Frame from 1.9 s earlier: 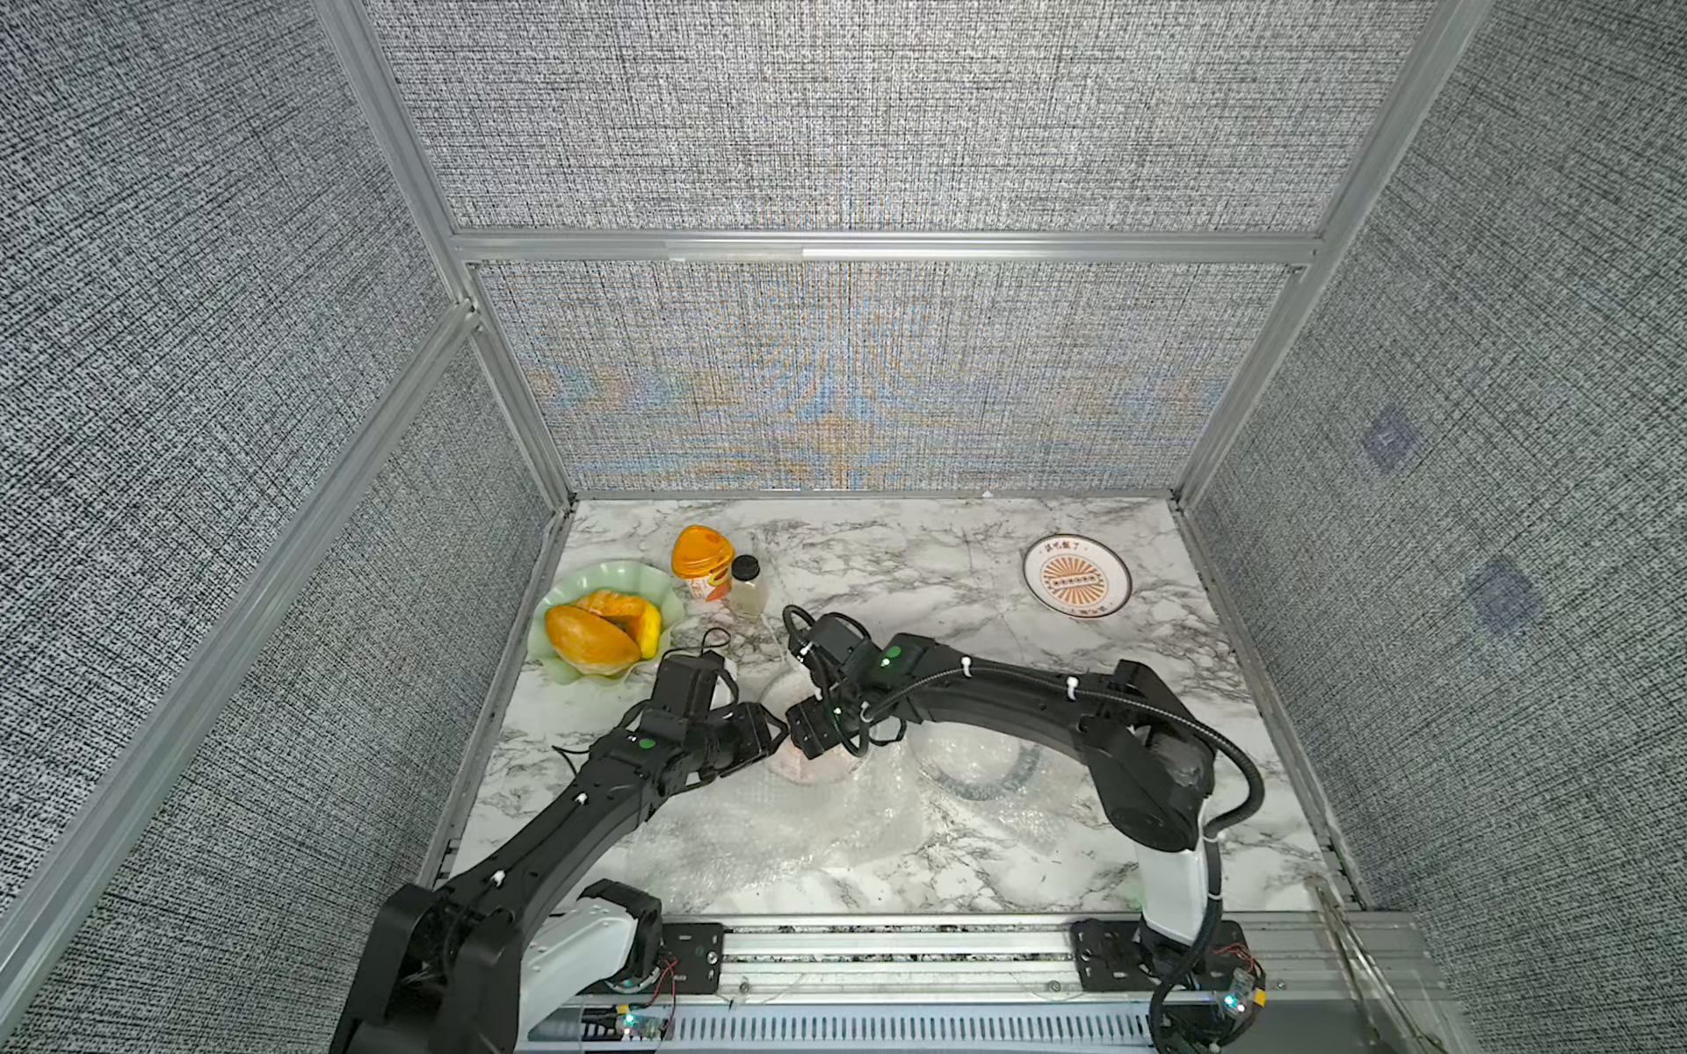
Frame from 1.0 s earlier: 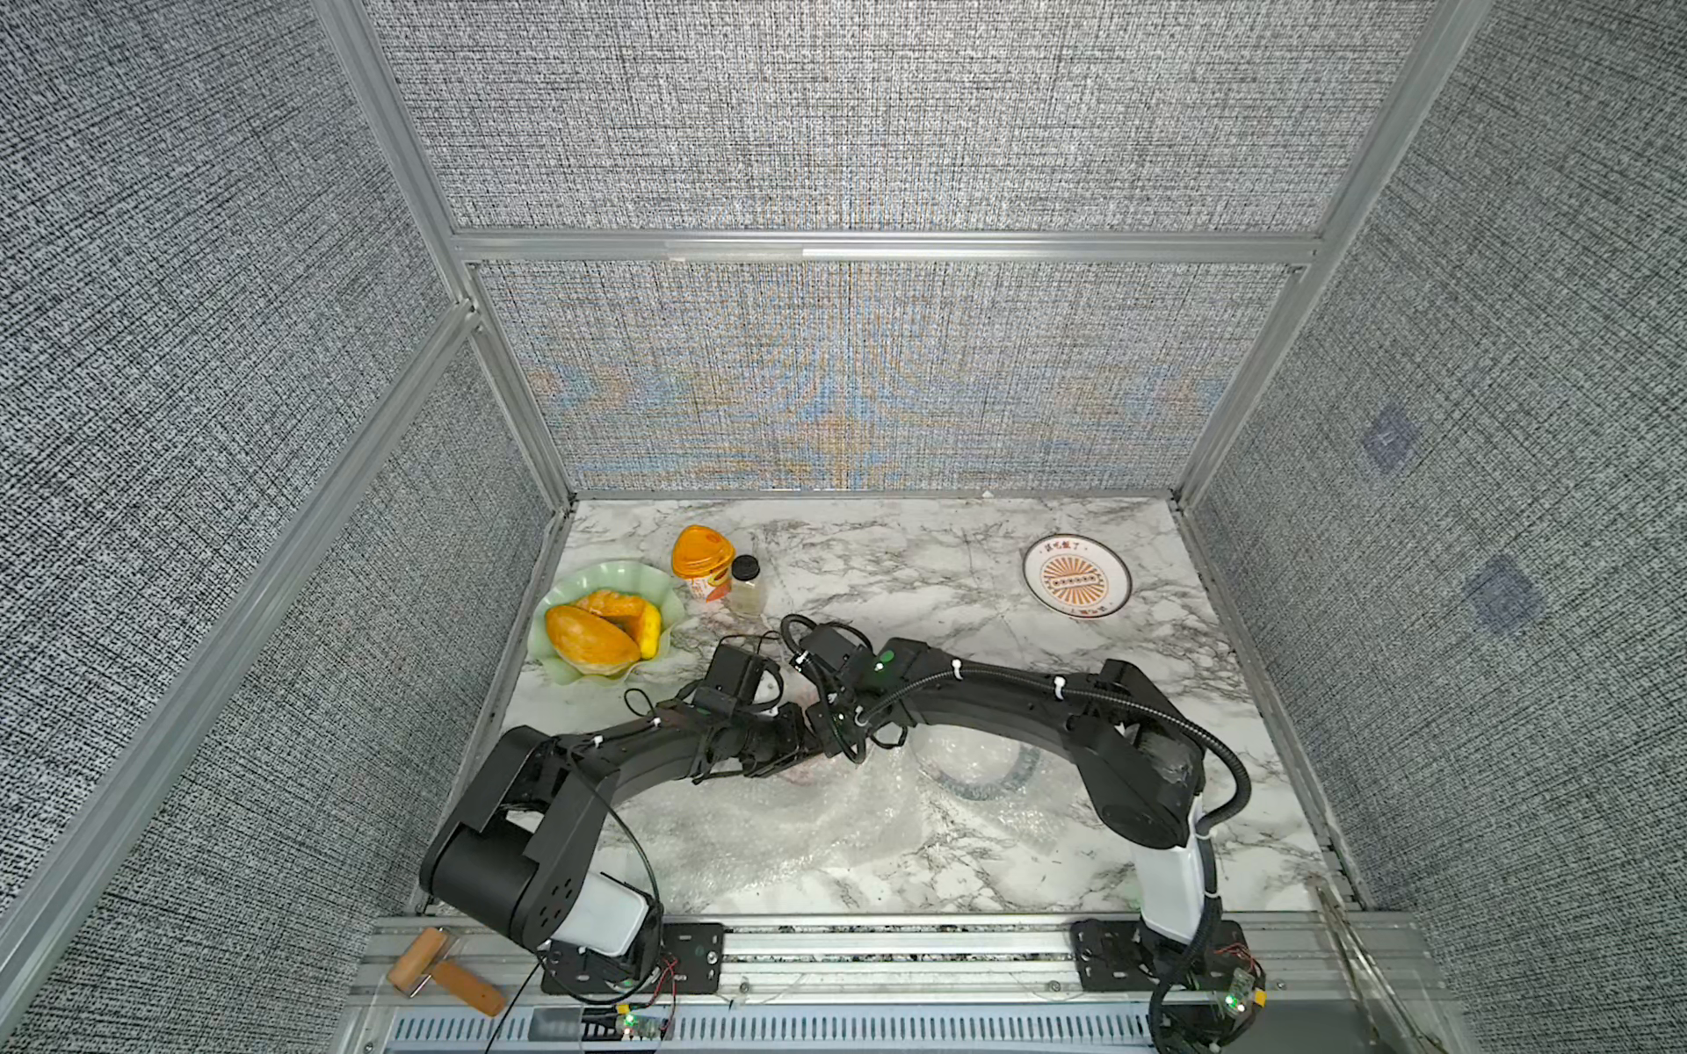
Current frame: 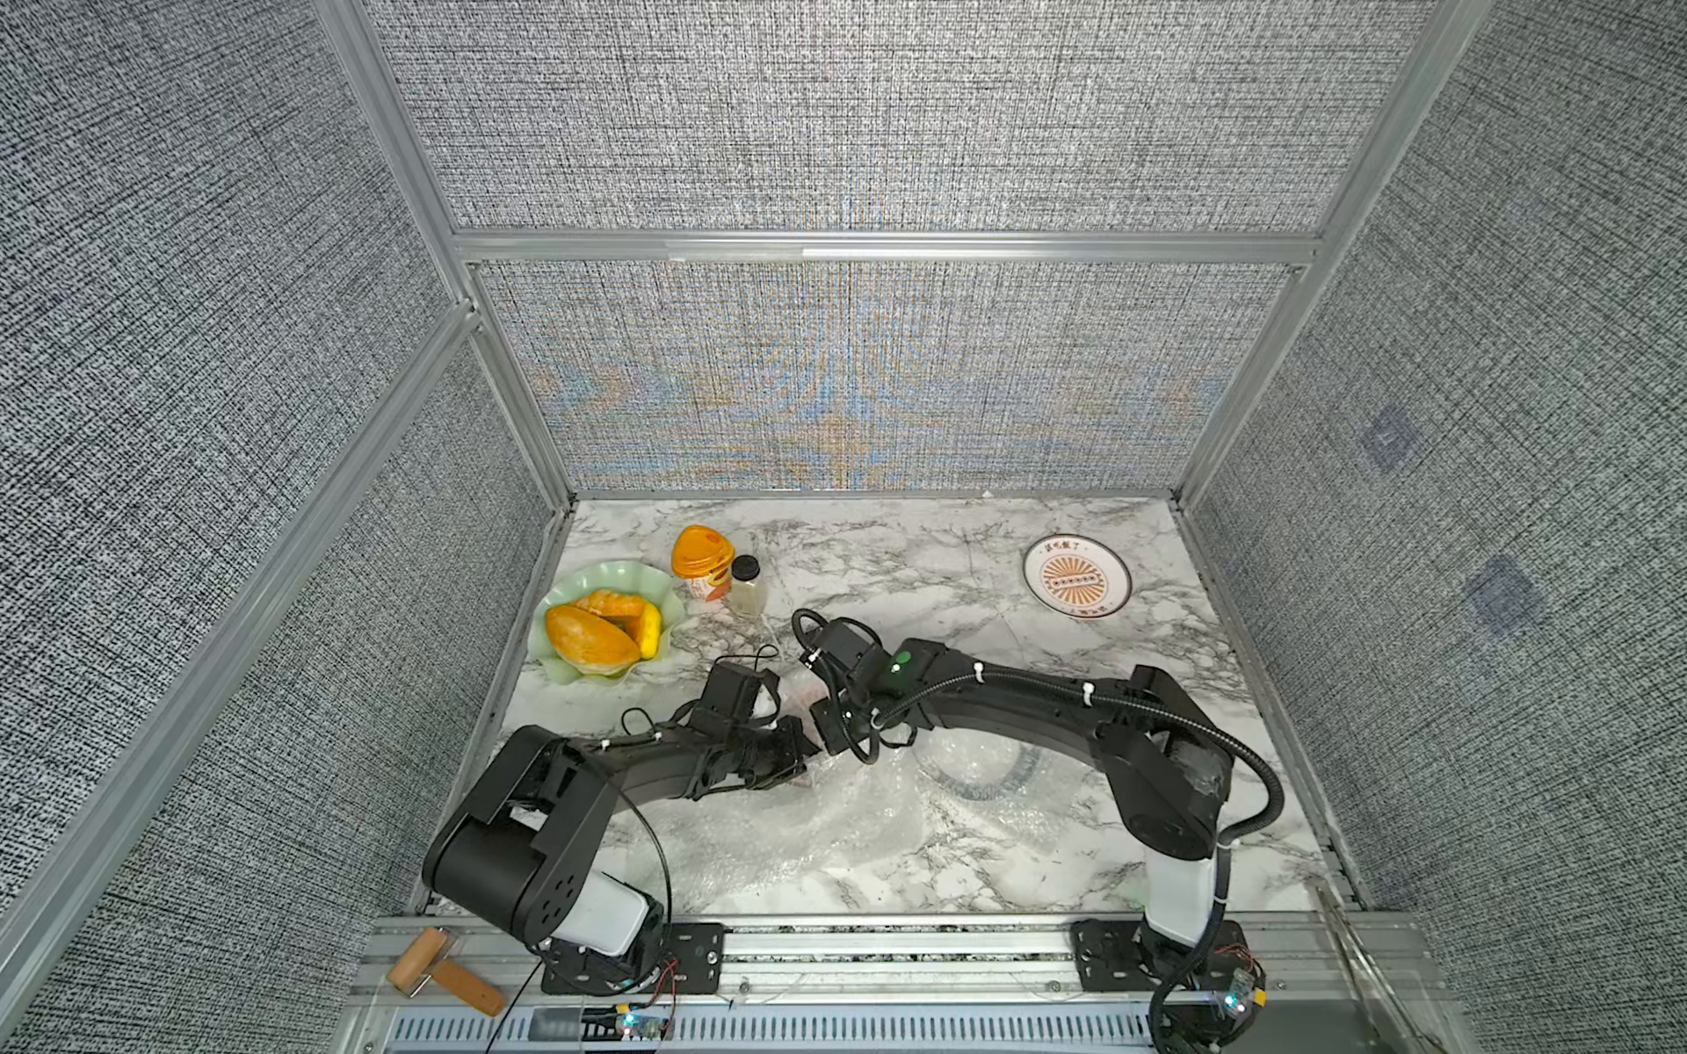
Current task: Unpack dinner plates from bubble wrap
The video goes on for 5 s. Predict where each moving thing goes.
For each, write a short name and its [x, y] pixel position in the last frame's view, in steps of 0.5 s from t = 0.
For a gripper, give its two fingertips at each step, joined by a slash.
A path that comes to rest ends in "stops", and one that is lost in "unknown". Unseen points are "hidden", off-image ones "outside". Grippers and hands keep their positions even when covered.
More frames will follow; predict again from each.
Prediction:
left gripper: [814, 756]/[817, 746] [820, 759]/[820, 748] [820, 759]/[820, 748] [825, 749]/[826, 737] [838, 732]/[841, 719] [854, 721]/[857, 707] [872, 703]/[872, 689] [862, 690]/[862, 672] [825, 703]/[827, 687] [809, 712]/[810, 697] [793, 719]/[793, 704]
right gripper: [817, 733]/[833, 754] [849, 735]/[862, 756] [885, 756]/[895, 779] [905, 746]/[916, 775] [904, 725]/[915, 758] [898, 733]/[905, 761] [907, 737]/[910, 761] [903, 726]/[911, 747] [879, 720]/[888, 735] [867, 721]/[875, 733] [862, 720]/[870, 730]

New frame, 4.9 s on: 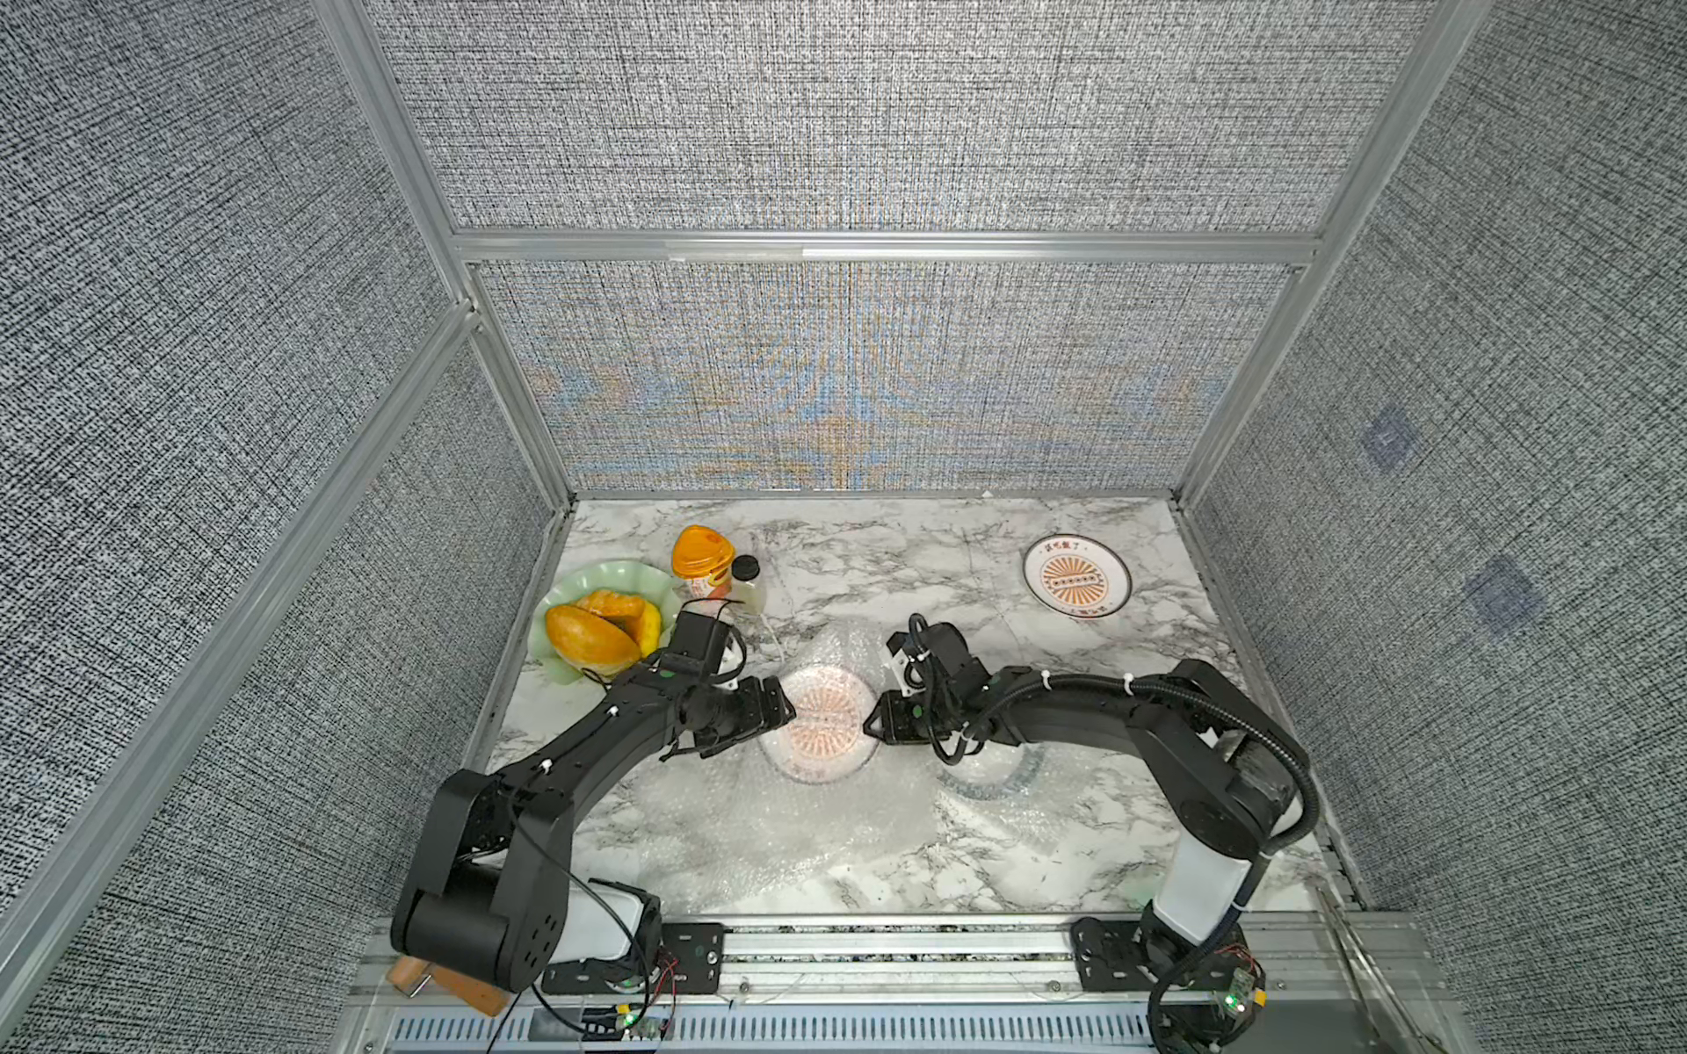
white plate with orange sunburst: [820, 725] [817, 717] [812, 704] [842, 630] [866, 561] [891, 552] [925, 591] [981, 606] [998, 536] [1023, 483] [1071, 444]
clear bubble wrap sheet: [849, 717] [842, 710] [833, 698] [850, 640] [857, 585] [871, 573] [898, 598] [949, 614] [964, 556] [989, 505] [1052, 464]
left gripper: [791, 719]/[791, 704] [800, 719]/[800, 705] [804, 717]/[804, 704] [779, 713]/[796, 677] [801, 740]/[827, 701] [824, 731]/[839, 708] [814, 677]/[815, 664] [833, 651]/[830, 638] [854, 722]/[864, 704] [860, 756]/[878, 733] [859, 756]/[878, 732]
right gripper: [865, 722]/[873, 733] [855, 714]/[863, 725] [846, 698]/[854, 709] [878, 632]/[884, 643] [903, 569]/[908, 580] [932, 564]/[937, 575] [969, 605]/[974, 615] [1020, 624]/[1025, 635] [1033, 557]/[1039, 567] [1056, 508]/[1061, 518] [1101, 472]/[1106, 483]

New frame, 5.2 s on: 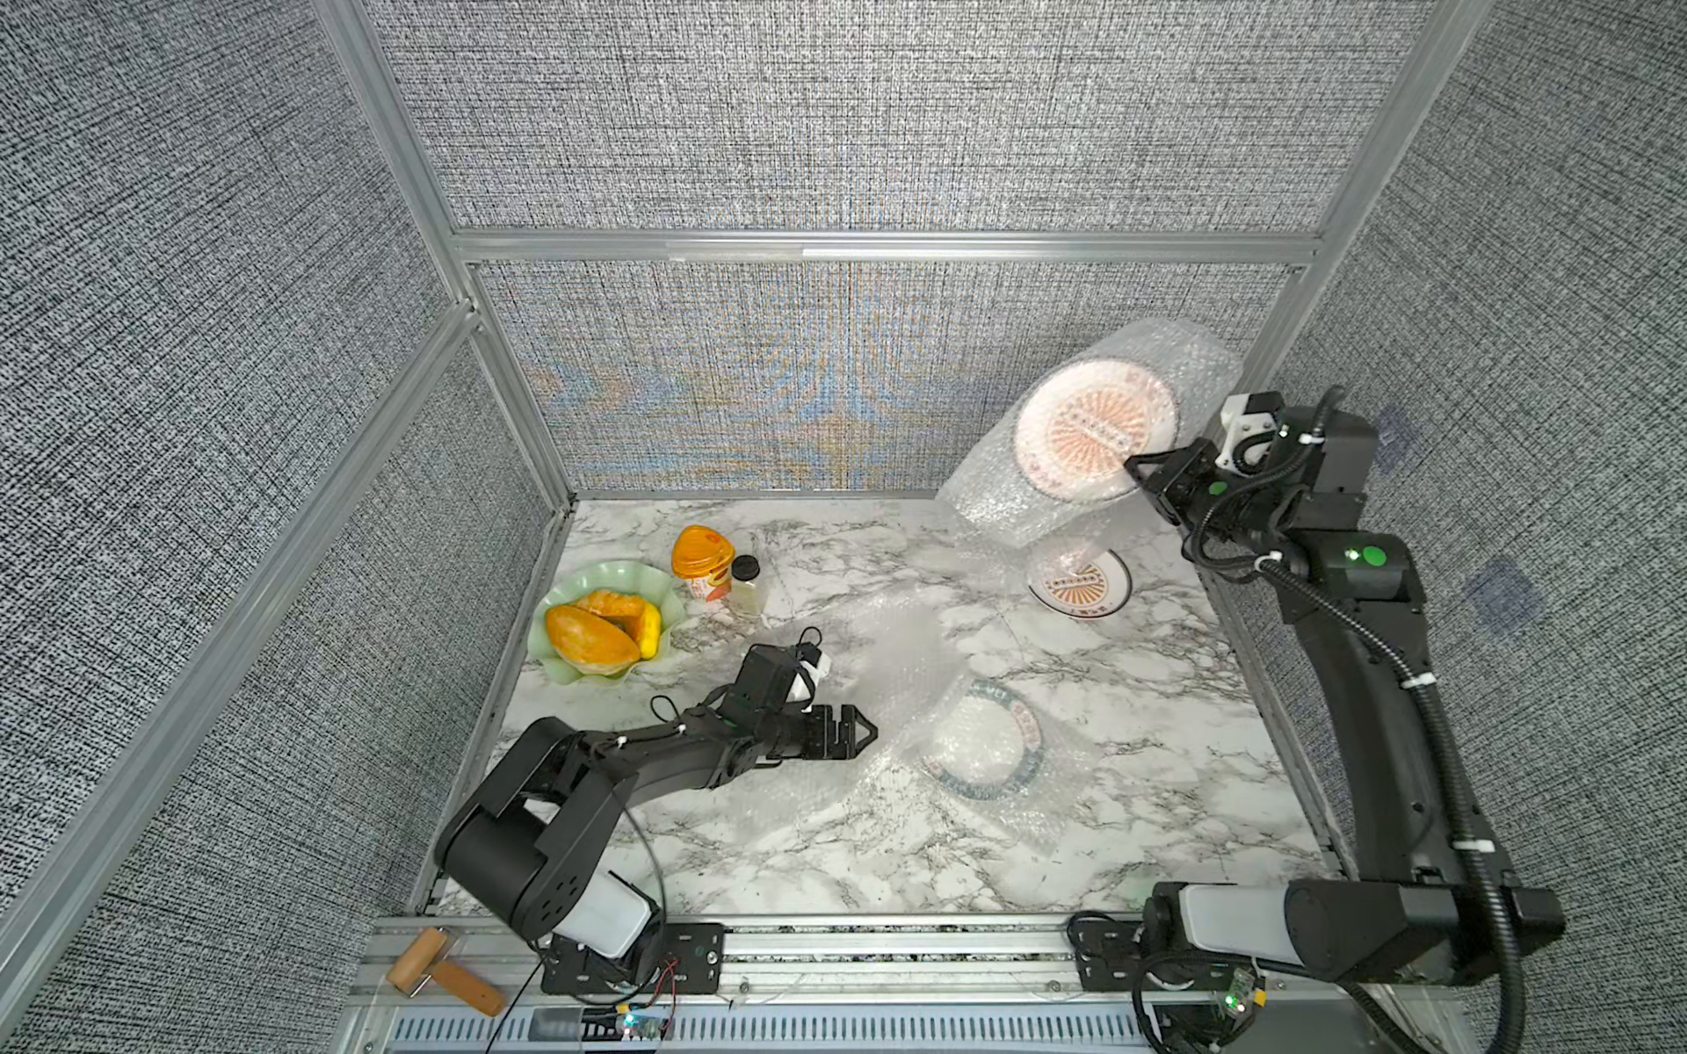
white plate with orange sunburst: [1094, 430] [1022, 445] [977, 482] [950, 560] [874, 647] [823, 688] [827, 701] stops
clear bubble wrap sheet: [1086, 448] [1006, 456] [960, 495] [918, 572] [863, 651] [821, 687] [811, 699] stops
left gripper: [859, 754]/[878, 730] [881, 722]/[910, 691] [921, 684]/[945, 655] [832, 650]/[832, 616] [787, 675]/[798, 623] [772, 695]/[779, 646] [759, 691]/[760, 646] [735, 707]/[740, 672] [711, 737]/[724, 711] [696, 759]/[712, 737] [693, 733]/[706, 711]
right gripper: [1123, 458]/[1128, 469] [1057, 471]/[1062, 482] [1020, 505]/[1025, 516] [994, 576]/[999, 586] [915, 649]/[920, 660] [860, 682]/[865, 693] stops

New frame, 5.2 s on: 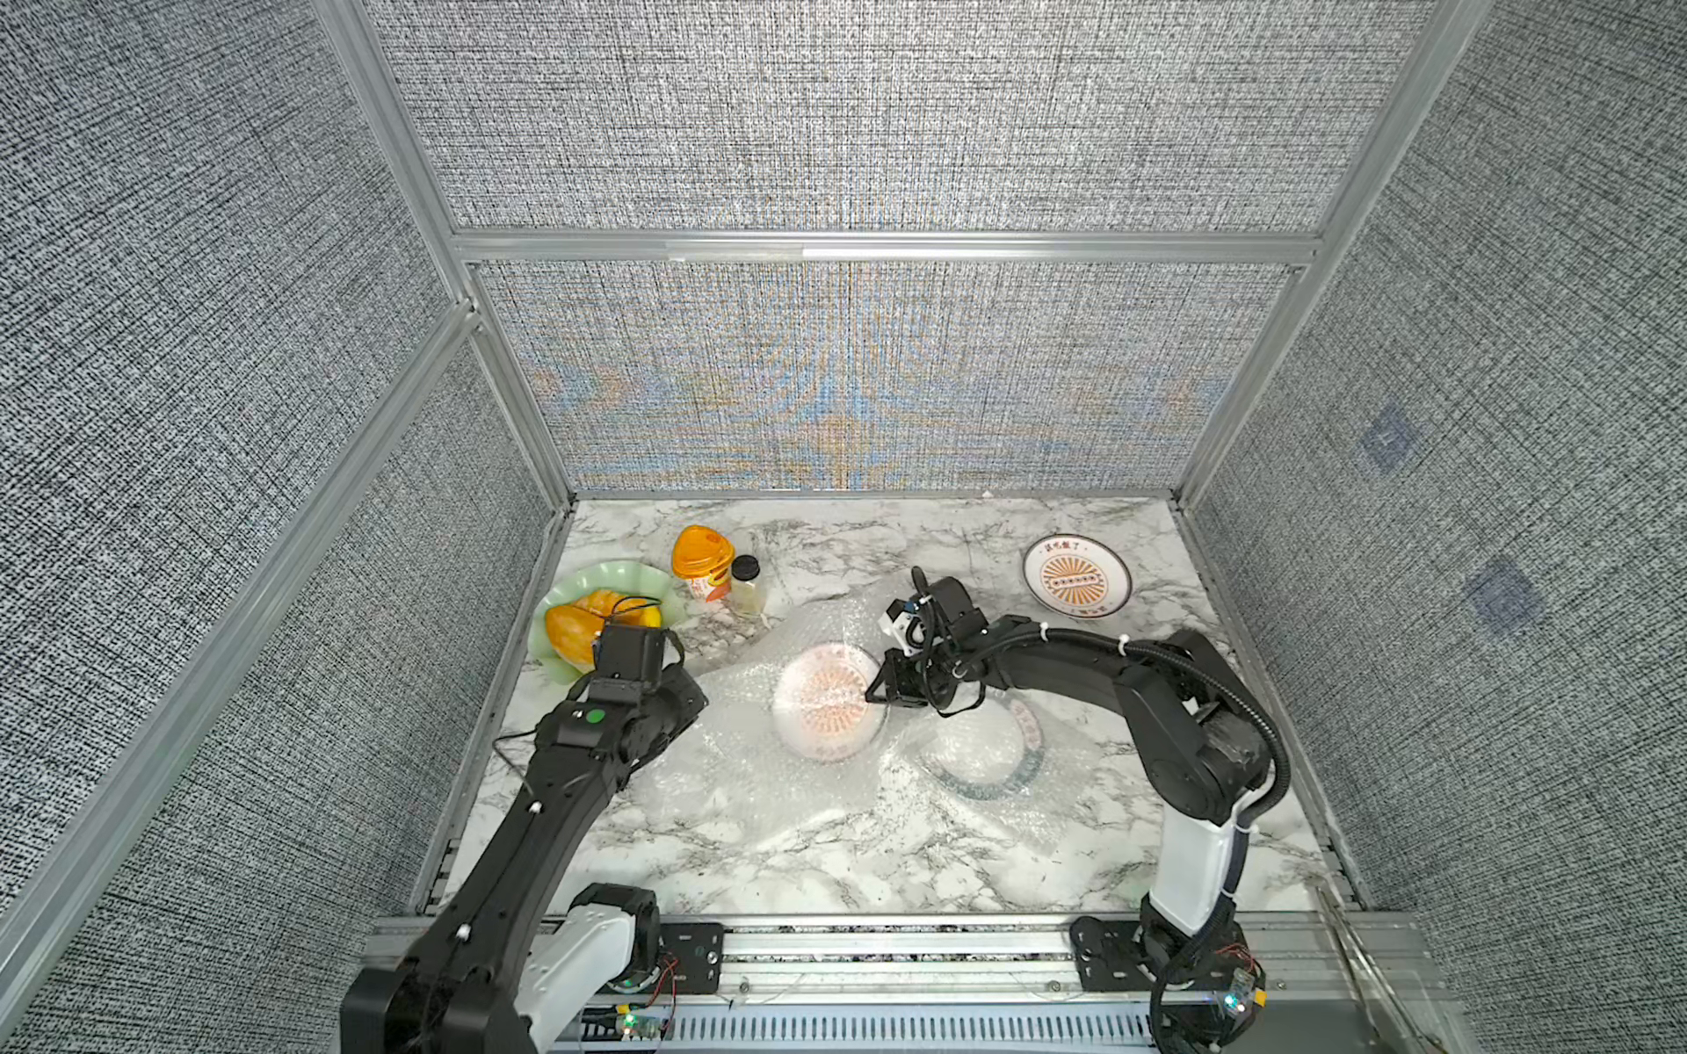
white plate with orange sunburst: [830, 701] [839, 692] [863, 685] [874, 687] stops
clear bubble wrap sheet: [799, 698] [815, 687] [843, 681] [854, 684] [857, 685] [855, 686] [851, 686] [866, 684] [913, 686] [923, 685] [928, 685]
left gripper: [693, 717]/[704, 696] [723, 692]/[724, 658] [749, 681]/[748, 635] [754, 688]/[754, 640] [759, 688]/[759, 642] [763, 685]/[763, 639] [765, 673]/[768, 624] [771, 655]/[779, 604] [792, 682]/[803, 641] [832, 705]/[846, 672] [875, 721]/[888, 694]
right gripper: [865, 690]/[870, 701] [858, 676]/[865, 687] [871, 671]/[879, 684] [896, 673]/[904, 690] [883, 678]/[902, 707] [831, 698]/[863, 738] [830, 710]/[856, 748] [932, 704]/[943, 731] [1020, 731]/[1025, 750] [1044, 722]/[1042, 754] [1059, 700]/[1054, 746]

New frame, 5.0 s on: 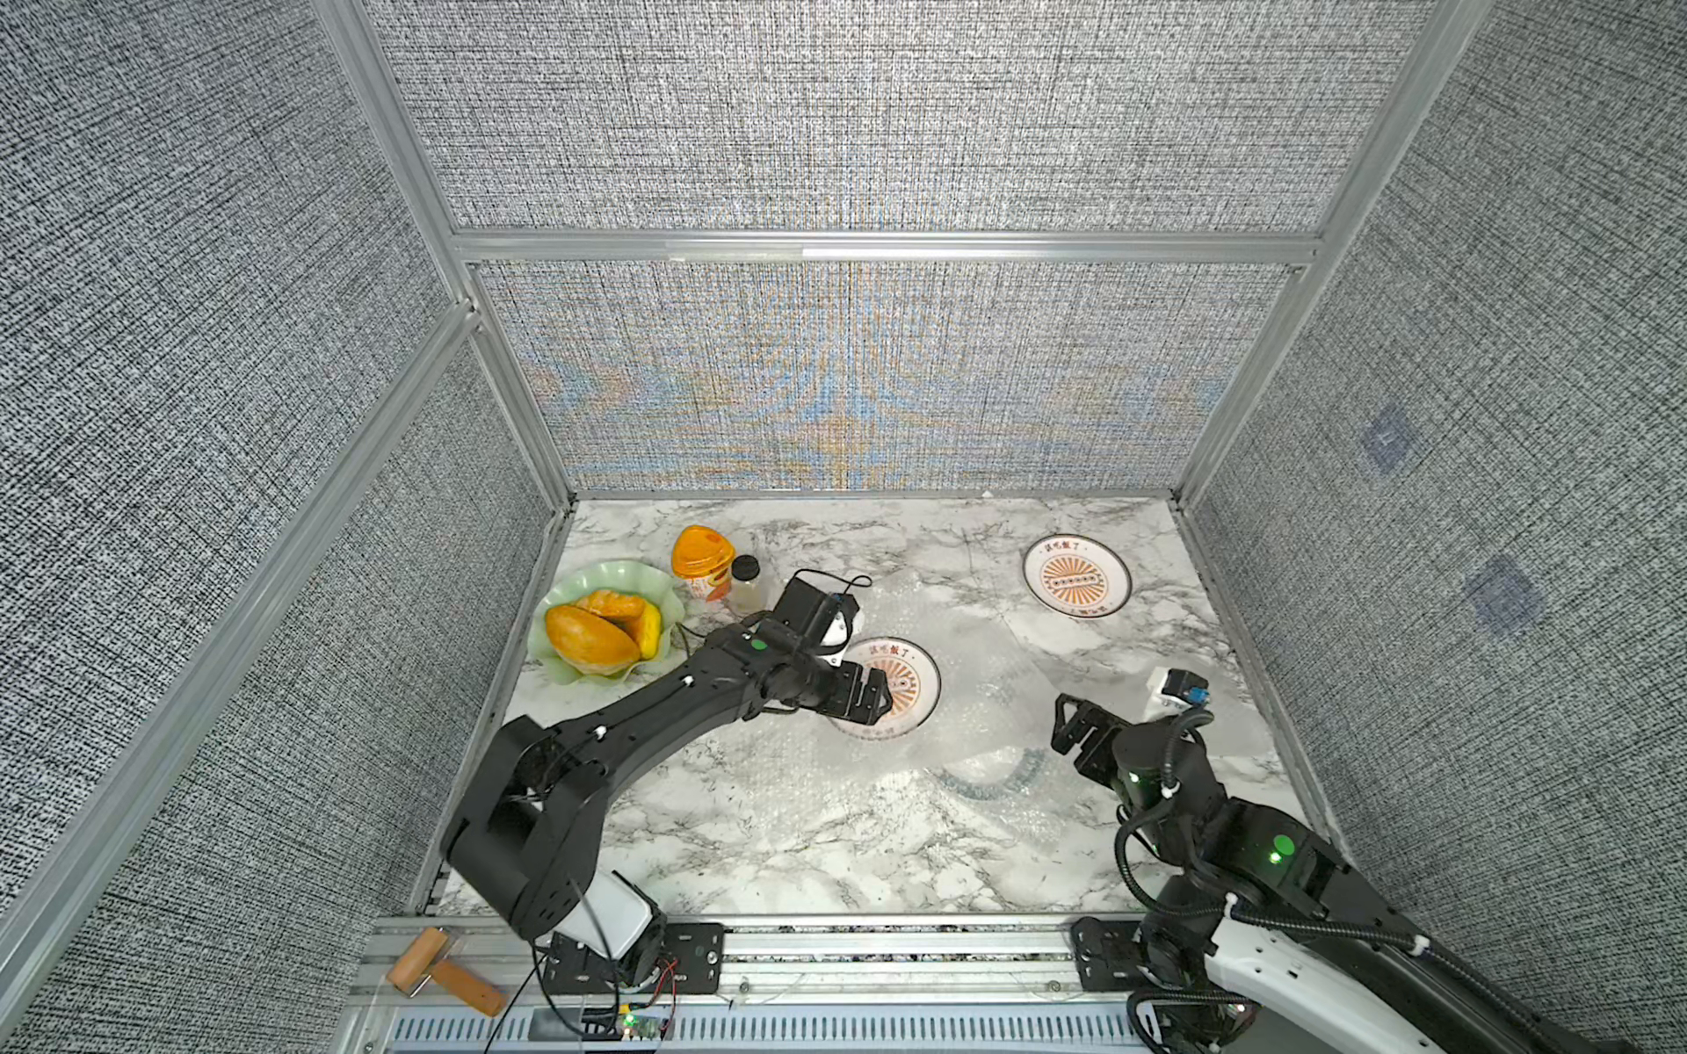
left gripper: [878, 722]/[891, 696] [904, 727]/[920, 706] [915, 744]/[930, 718] [925, 762]/[941, 730] [907, 764]/[923, 738] [884, 751]/[903, 735] [816, 759]/[840, 750] [751, 783]/[776, 772] [764, 748]/[783, 730] [841, 733]/[848, 695] [853, 738]/[871, 715]
right gripper: [1060, 698]/[1054, 746] [1062, 740]/[1075, 785] [1020, 697]/[1036, 733] [978, 653]/[996, 680] [981, 659]/[1002, 688] [962, 656]/[985, 682] [933, 656]/[956, 680] [911, 667]/[928, 685] [904, 684]/[918, 695] stops

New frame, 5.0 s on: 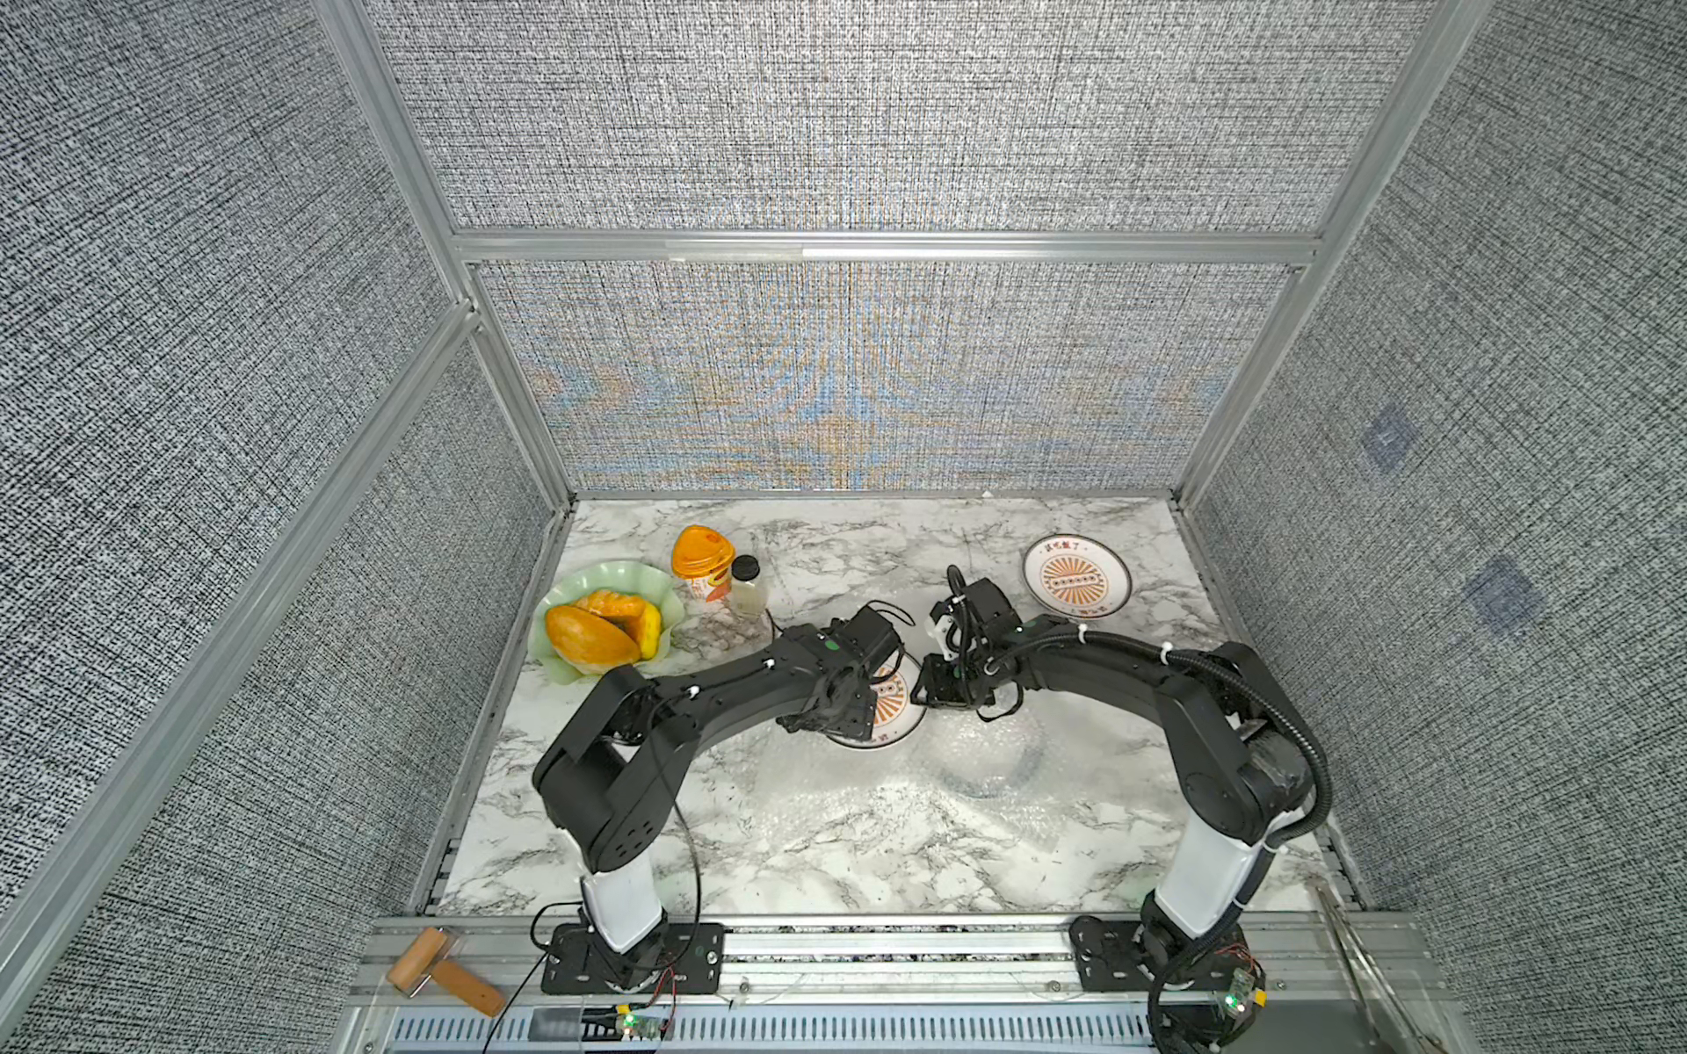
left gripper: [854, 738]/[873, 717] [842, 714]/[863, 699] [830, 693]/[851, 685] [867, 682]/[888, 675] [819, 675]/[840, 667] [762, 676]/[783, 667] [740, 664]/[761, 652] [746, 650]/[767, 636] [742, 653]/[763, 639] [750, 659]/[768, 639] [772, 664]/[785, 638]

